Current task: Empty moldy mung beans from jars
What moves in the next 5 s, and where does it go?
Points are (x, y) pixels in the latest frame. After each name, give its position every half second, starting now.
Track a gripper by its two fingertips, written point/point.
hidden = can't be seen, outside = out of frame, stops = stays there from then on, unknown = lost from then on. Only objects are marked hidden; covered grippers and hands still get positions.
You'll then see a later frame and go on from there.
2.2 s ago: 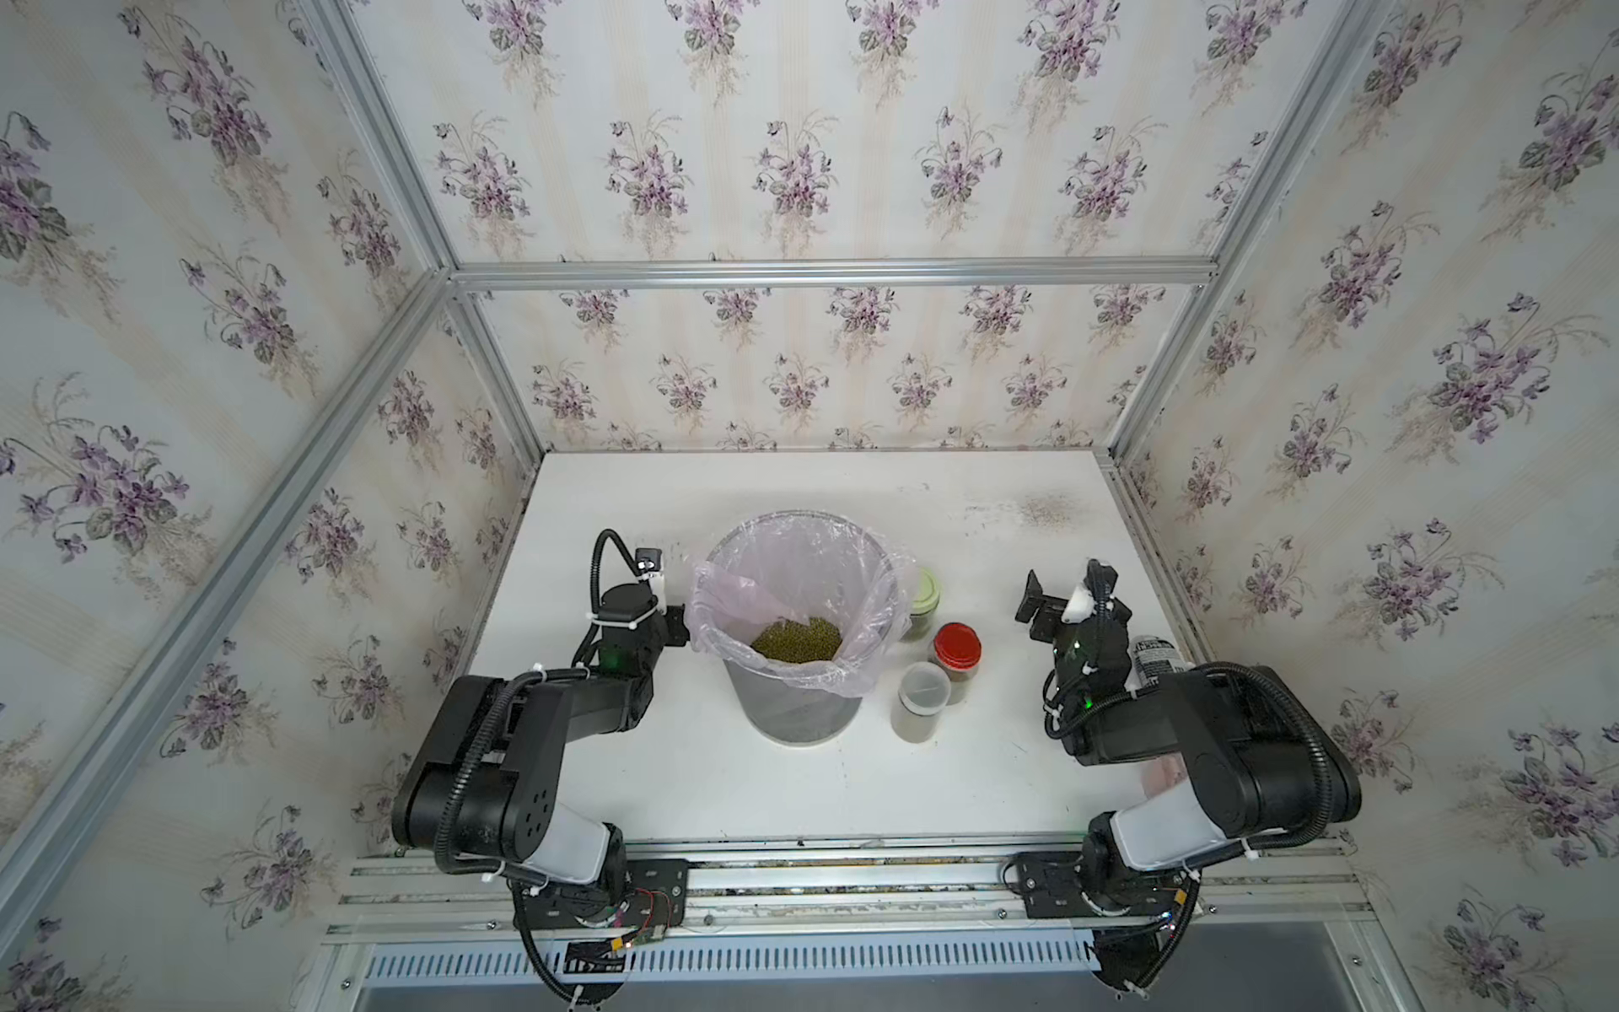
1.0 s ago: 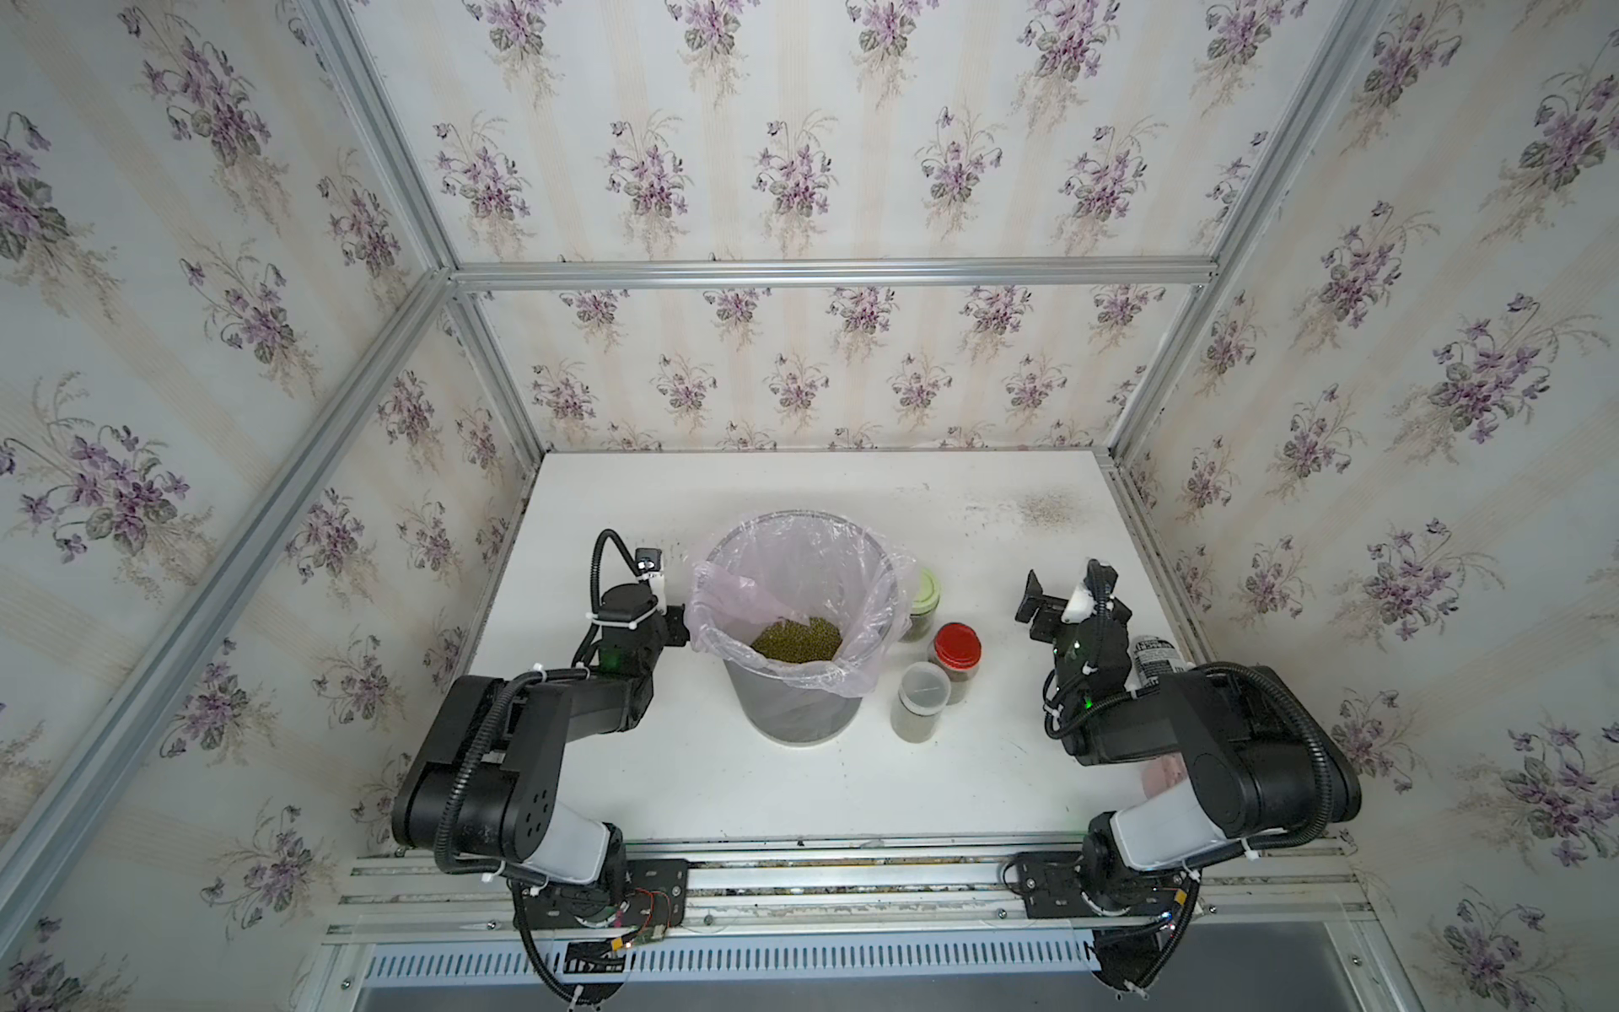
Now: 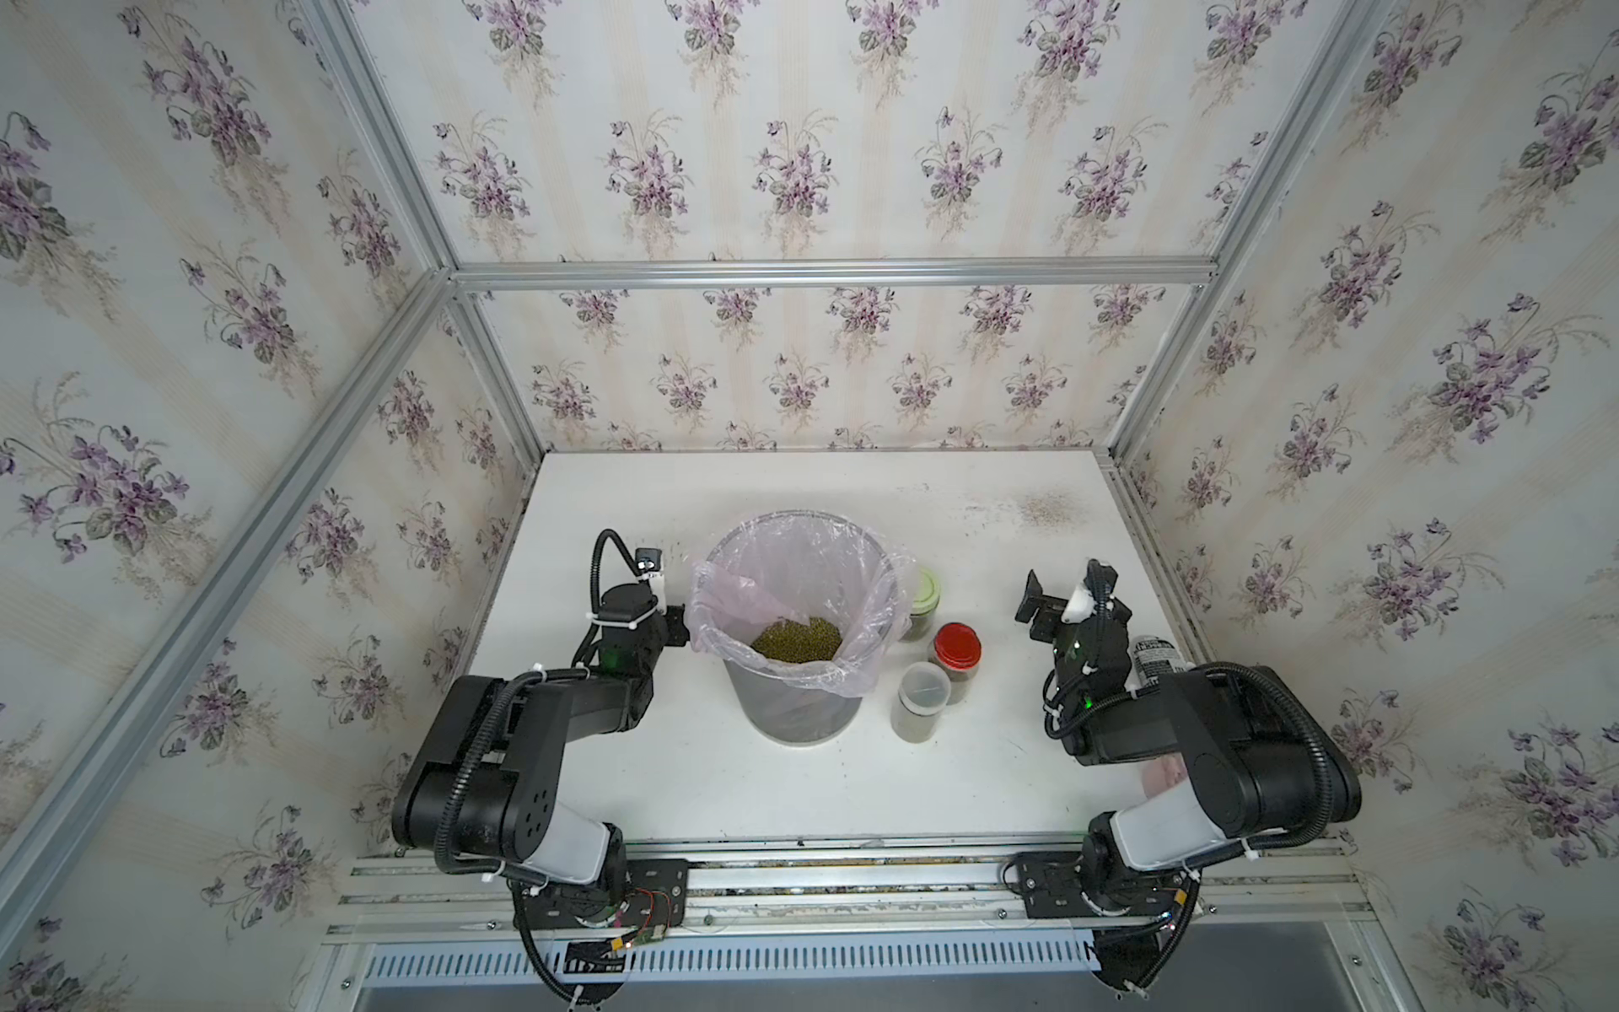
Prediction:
robot's left gripper: (636, 589)/(696, 593) (615, 576)/(680, 575) (576, 573)/(644, 557) (555, 578)/(623, 550) (512, 553)/(574, 500) (558, 521)/(625, 481) (568, 520)/(644, 495) (590, 536)/(661, 513) (582, 544)/(651, 518) (569, 545)/(640, 518) (568, 547)/(638, 520)
robot's right gripper: (1035, 575)/(1099, 588) (1039, 572)/(1104, 587) (1039, 570)/(1103, 585) (1057, 501)/(1125, 521) (1069, 461)/(1126, 498) (1046, 493)/(1105, 526) (1014, 513)/(1074, 538) (985, 466)/(1044, 489) (949, 478)/(1008, 493) (913, 552)/(966, 554) (892, 580)/(948, 577)

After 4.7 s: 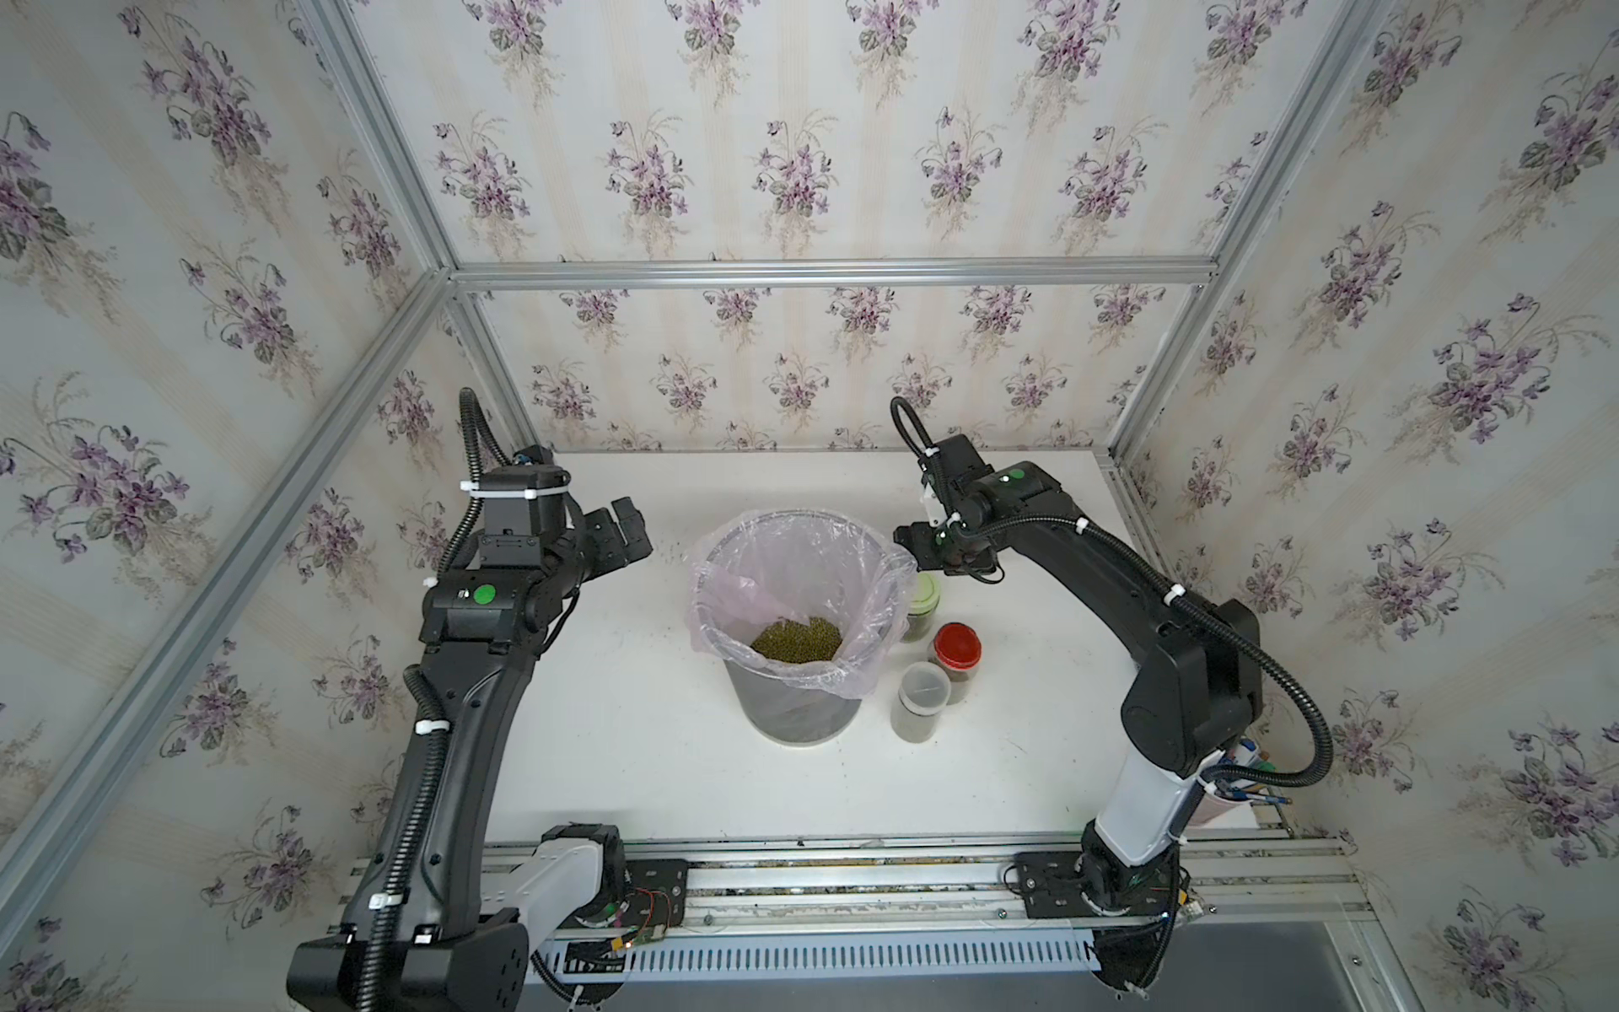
robot's right gripper: (898, 569)/(953, 567) (899, 575)/(955, 572) (962, 593)/(1025, 596) (935, 677)/(992, 677) (912, 687)/(967, 689) (895, 681)/(948, 687) (900, 678)/(955, 684) (898, 689)/(953, 693) (900, 697)/(952, 700) stops

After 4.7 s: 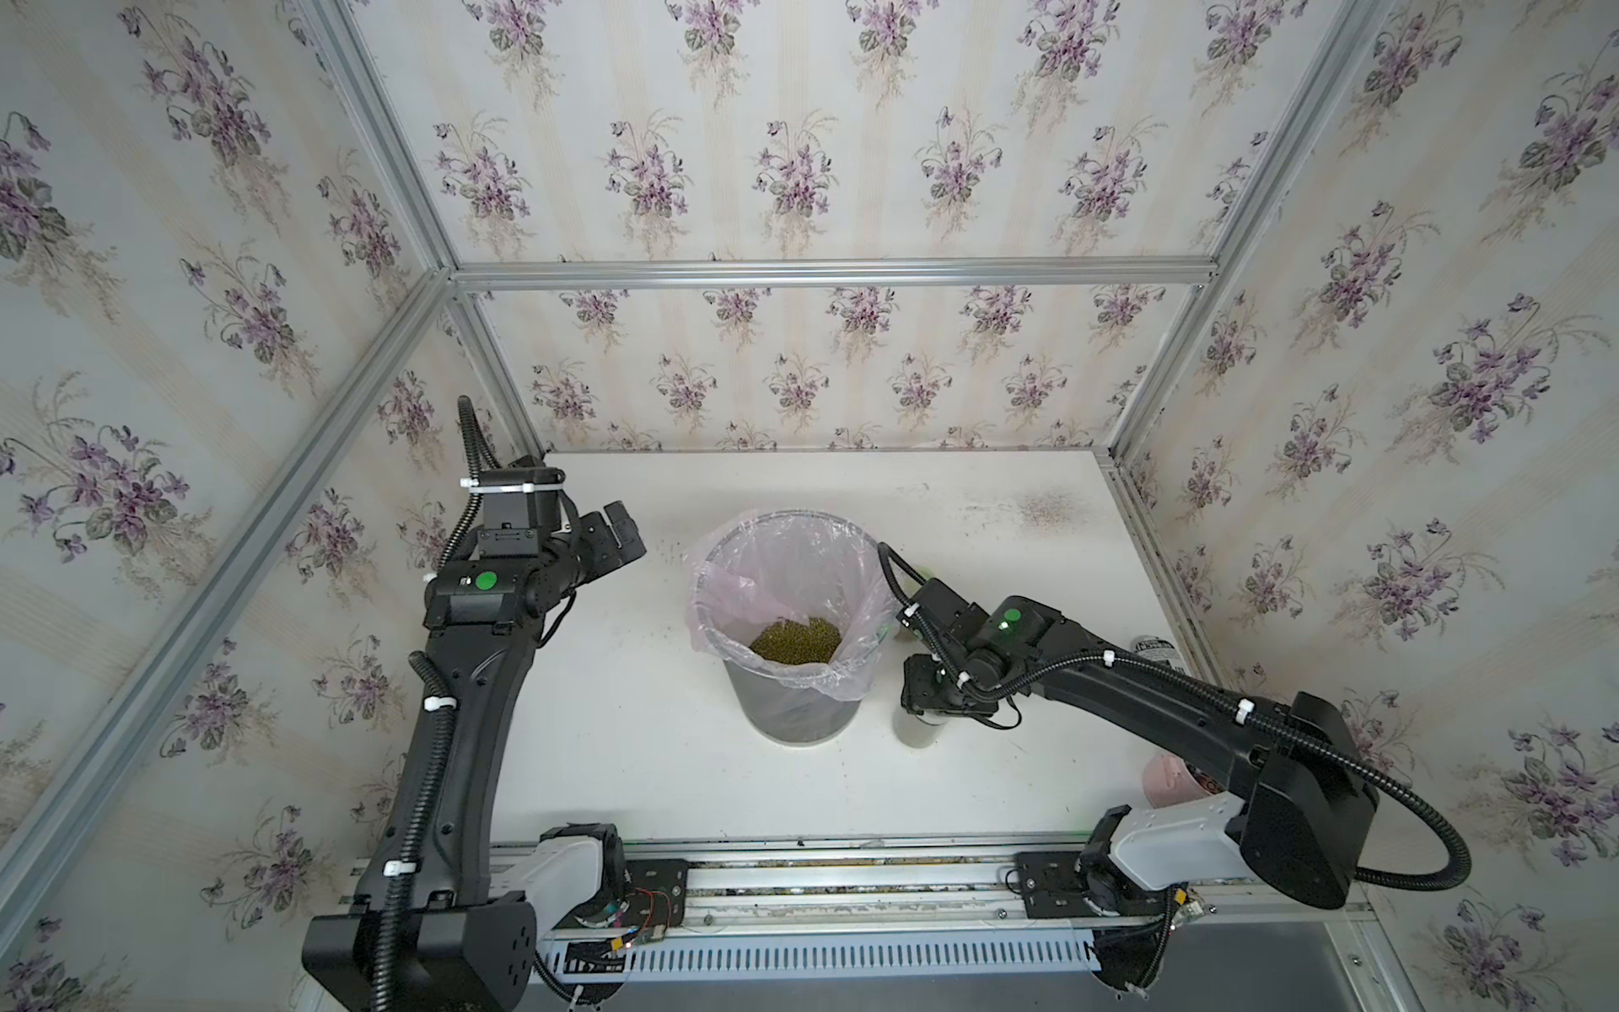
clear jar of mung beans: (921, 711) (950, 712) (979, 713) (969, 613) (959, 513) (942, 433) (896, 435) (850, 438) (817, 453) (855, 516) (834, 517)
translucent jar lid: (926, 693) (956, 694) (987, 696) (980, 598) (974, 501) (961, 423) (920, 425) (880, 428) (850, 443) (875, 506) (860, 508)
robot's left gripper: (565, 559)/(633, 527) (566, 559)/(633, 527) (566, 559)/(633, 527) (565, 557)/(633, 525) (565, 550)/(633, 519) (585, 525)/(654, 502) (635, 486)/(707, 487) (678, 478)/(744, 515) (712, 485)/(764, 544) stops
robot's right gripper: (909, 701)/(951, 704) (912, 703)/(954, 705) (969, 699)/(1012, 708) (1021, 622)/(1064, 638) (998, 509)/(1038, 525) (941, 402)/(976, 416) (888, 419)/(920, 431) (862, 422)/(893, 430) (833, 440)/(864, 441) (859, 501)/(895, 498) (844, 488)/(873, 482)

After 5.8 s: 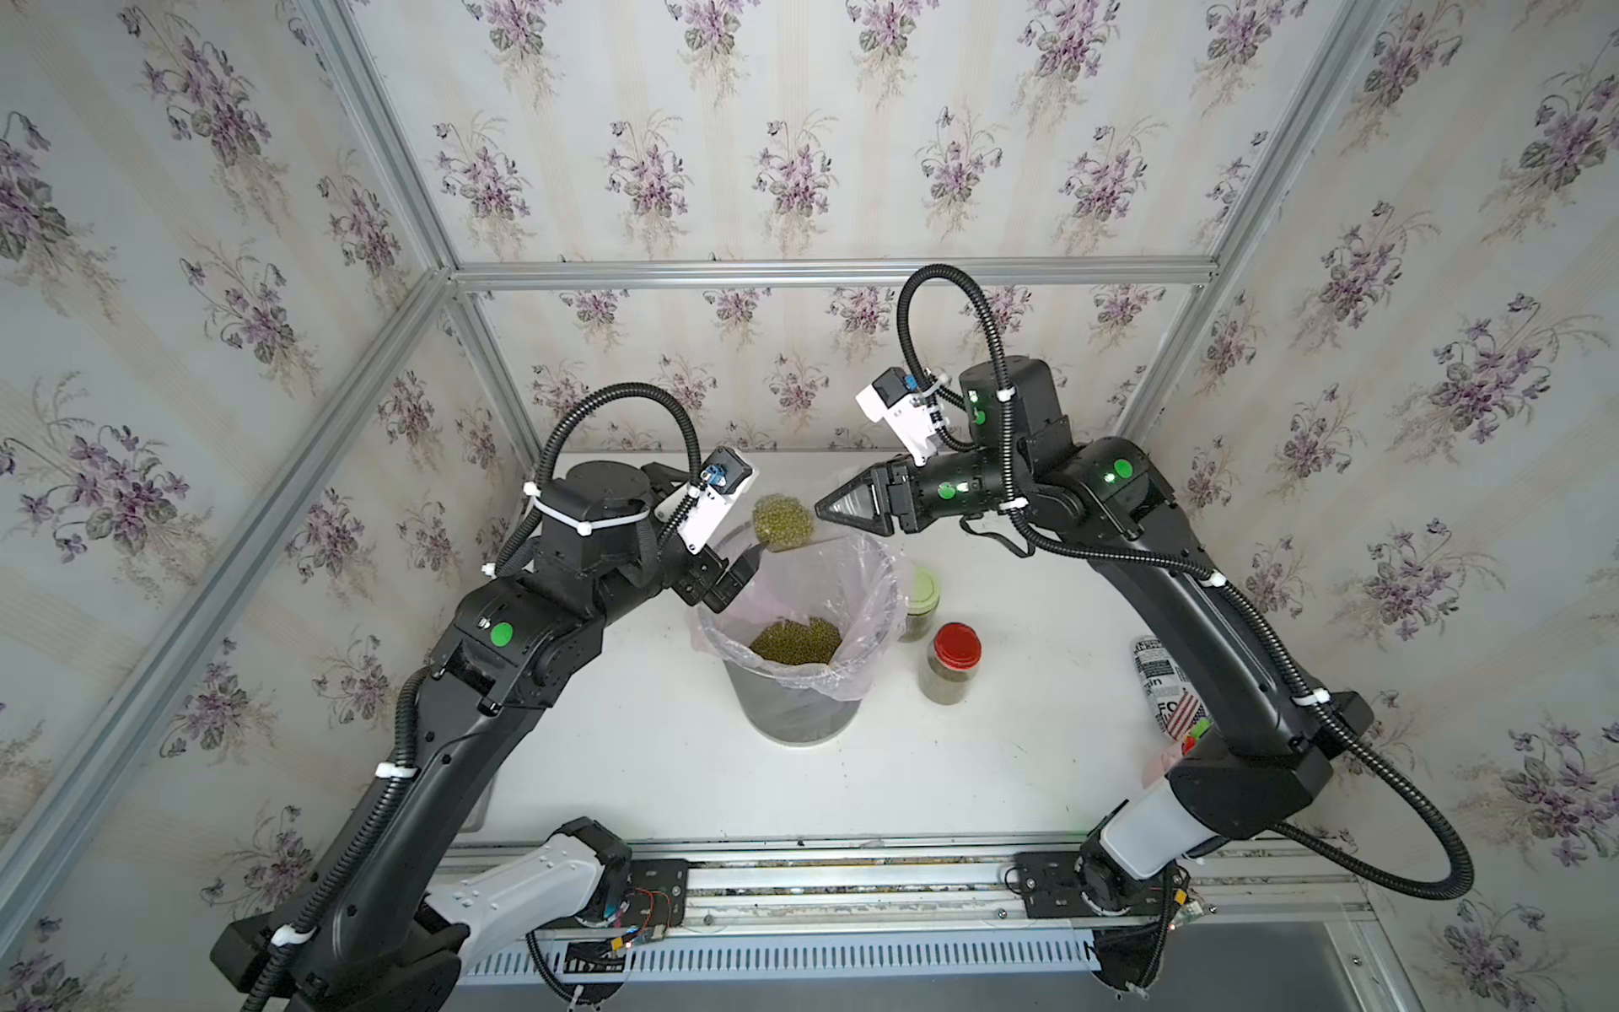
clear jar of mung beans: (799, 519) (802, 519) (802, 528) (801, 539) (790, 549) stops
robot's left gripper: (702, 480)/(764, 543) (726, 497)/(773, 570) (738, 509)/(771, 588) (760, 510)/(793, 584) (771, 508)/(801, 575) stops
robot's right gripper: (822, 508)/(845, 498) (823, 506)/(847, 495) (825, 520)/(847, 509) (822, 529)/(842, 517) (807, 539)/(825, 526) (801, 540)/(819, 528) (798, 538)/(817, 526) (798, 537)/(819, 525) (801, 535)/(823, 521) (804, 534)/(828, 519) (807, 526)/(833, 511)

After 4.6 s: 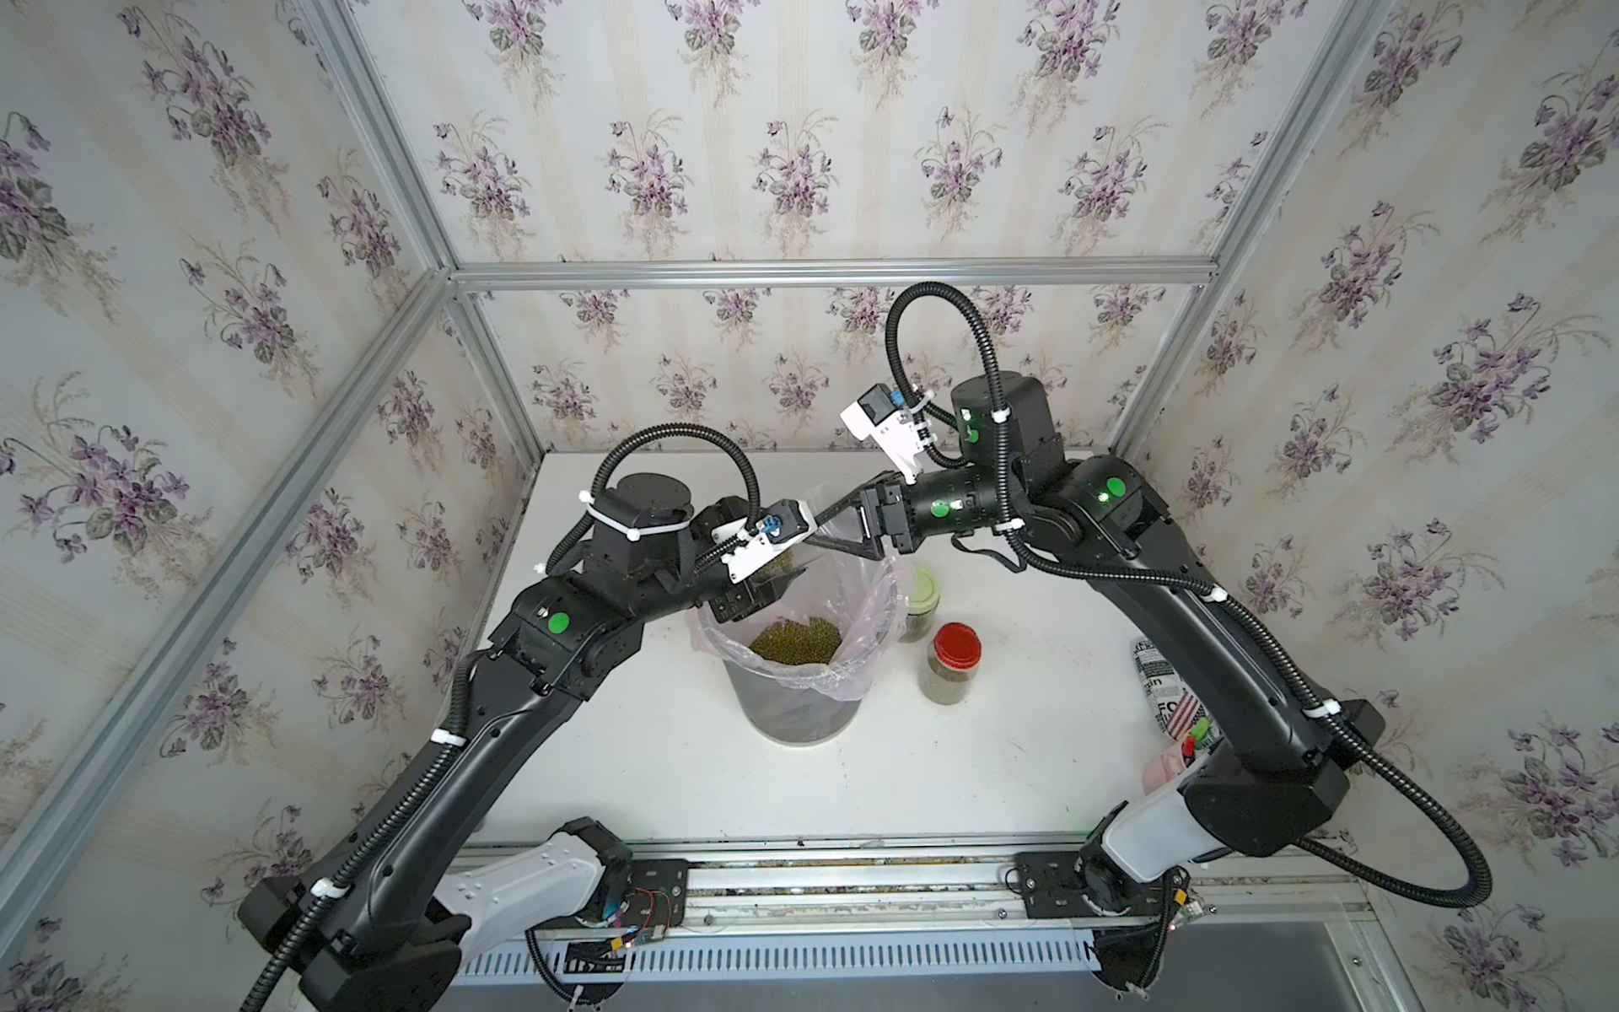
robot's right gripper: (804, 533)/(828, 518) (807, 525)/(833, 511) (814, 517)/(840, 504) (816, 517)/(842, 503) (820, 516)/(842, 504) (825, 519)/(846, 507) (822, 528)/(839, 508) (831, 548)/(841, 510) (829, 556)/(830, 510) (843, 572)/(836, 520) (856, 567)/(844, 514)

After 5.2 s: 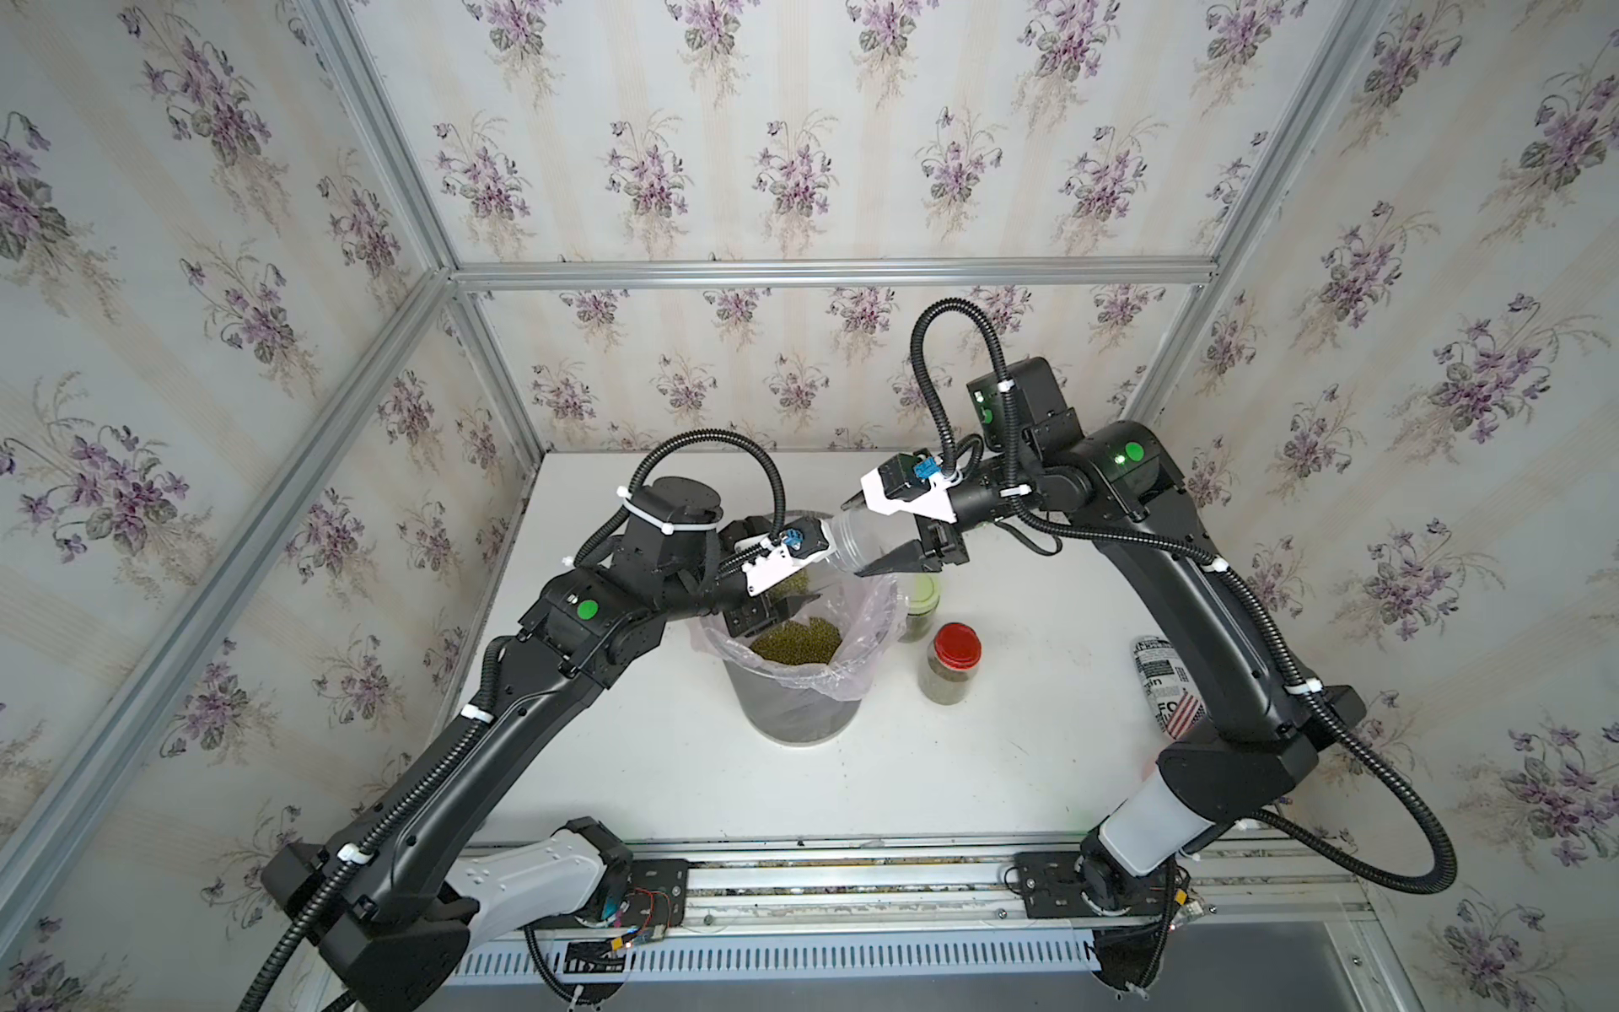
translucent jar lid: (863, 536) (888, 489) (913, 442) (939, 433) (954, 433) hidden hidden (956, 564) stops
robot's right gripper: (859, 567)/(846, 513) (882, 554)/(871, 500) (900, 461)/(914, 424) (917, 415)/(947, 405) (962, 442)/(998, 446) (970, 488)/(1004, 497) (967, 544)/(1000, 551) (950, 562)/(982, 569) (949, 565)/(981, 572) (945, 540)/(984, 548) (959, 498)/(993, 505)

